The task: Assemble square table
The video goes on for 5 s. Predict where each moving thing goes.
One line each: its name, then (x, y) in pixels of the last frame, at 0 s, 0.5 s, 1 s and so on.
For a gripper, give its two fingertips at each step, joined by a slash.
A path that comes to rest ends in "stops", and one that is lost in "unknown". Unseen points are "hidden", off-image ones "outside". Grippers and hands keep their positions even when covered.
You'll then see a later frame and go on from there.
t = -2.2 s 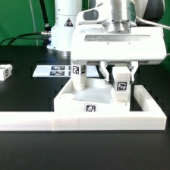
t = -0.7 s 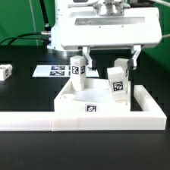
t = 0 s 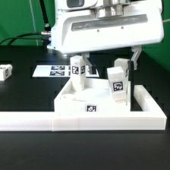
white square tabletop: (95, 97) (95, 97) (95, 97) (94, 97) (95, 98) (99, 100) (102, 101) stops
white table leg: (117, 85) (117, 85) (117, 85) (117, 85) (119, 85) (126, 86) (132, 86) (133, 86) stops
white table leg: (78, 73) (78, 73) (78, 73) (79, 73) (77, 74) (74, 77) (73, 78) stops
white table leg: (121, 76) (121, 76) (121, 76) (121, 76) (120, 76) (118, 76) stops
gripper: (96, 74)/(128, 70) (98, 77)/(129, 72) (99, 78)/(130, 74) (108, 77)/(122, 75) (110, 76)/(124, 75) (121, 76)/(134, 77) (128, 75)/(139, 78) (121, 76)/(147, 80) (117, 78)/(149, 77) (116, 79)/(148, 76) (118, 80)/(147, 75)

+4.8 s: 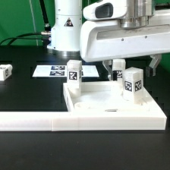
gripper: (117, 79)/(147, 75) (119, 80)/(147, 75) (126, 79)/(139, 76) (126, 78)/(141, 78) (128, 78)/(141, 79) (129, 77)/(139, 80) (124, 76)/(149, 81) (120, 78)/(152, 79) (124, 80)/(155, 79) (125, 82)/(152, 78) (131, 81)/(144, 79)

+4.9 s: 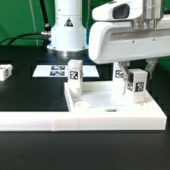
white table leg: (75, 78) (75, 78) (81, 76) stops
white table leg: (119, 76) (119, 76) (125, 76) stops
gripper: (129, 81)/(146, 79) (130, 81)/(143, 80) (130, 80)/(144, 81) (130, 79)/(141, 82) (125, 78)/(150, 83) (125, 80)/(157, 81) (126, 82)/(157, 80) (124, 84)/(150, 80) (130, 83)/(142, 81) (129, 83)/(142, 83) (129, 83)/(143, 84)

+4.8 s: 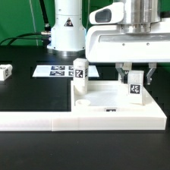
gripper: (129, 83)/(143, 83) (131, 82)/(143, 84) (133, 81)/(142, 85) (127, 79)/(152, 85) (122, 81)/(154, 82) (123, 82)/(154, 81) (121, 83)/(149, 81) (129, 83)/(141, 82) (127, 83)/(141, 83) (130, 82)/(142, 84) (132, 81)/(139, 85)

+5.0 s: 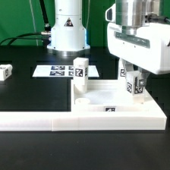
gripper: (132, 81)/(139, 85) (130, 79)/(146, 87) (126, 80)/(153, 85) (122, 82)/(154, 83) (122, 83)/(153, 82) (130, 83)/(143, 82) (129, 82)/(143, 83) (131, 81)/(143, 84) (133, 81)/(142, 84) (127, 79)/(150, 86) (122, 81)/(152, 84)

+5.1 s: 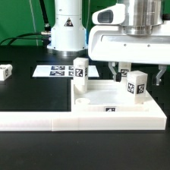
white square tabletop: (107, 99) (107, 99) (107, 99) (106, 98) (105, 98) (103, 98) (102, 97) (100, 97) stops
white table leg: (137, 88) (137, 88) (137, 88) (135, 88) (133, 88) (131, 88) (129, 88) (126, 88) stops
gripper: (121, 81)/(152, 84) (122, 83)/(152, 82) (121, 84)/(148, 81) (128, 83)/(140, 82) (127, 82)/(141, 83) (121, 82)/(134, 84) (114, 76)/(140, 81) (96, 59)/(127, 60) (75, 55)/(106, 56) (72, 61)/(103, 63) (34, 65)/(63, 67)

